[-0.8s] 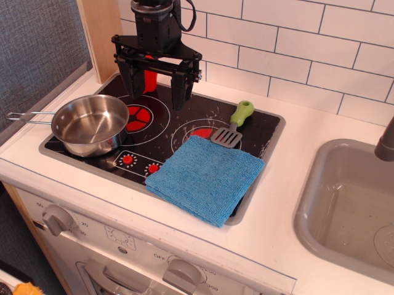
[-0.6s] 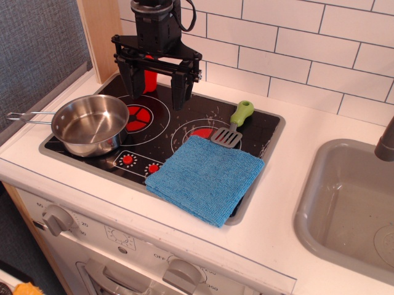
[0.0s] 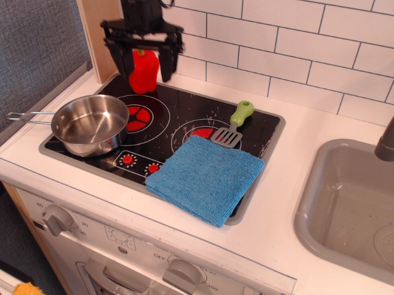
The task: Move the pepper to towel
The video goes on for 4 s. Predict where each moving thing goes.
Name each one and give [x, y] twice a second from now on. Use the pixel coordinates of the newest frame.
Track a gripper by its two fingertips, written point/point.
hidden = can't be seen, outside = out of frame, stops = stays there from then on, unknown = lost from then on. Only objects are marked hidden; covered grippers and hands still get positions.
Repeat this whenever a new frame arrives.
red bell pepper: [142, 71] [143, 71] [145, 74] [151, 73] [180, 85] [209, 138] [206, 162] stops
black robot gripper: [126, 76]/[166, 81] [122, 54]/[157, 58] [131, 57]/[152, 60] [142, 55]/[153, 57] [169, 65]/[180, 68] [198, 118]/[210, 123] [196, 142]/[209, 147] [183, 106]/[222, 119] [166, 81]/[214, 97]

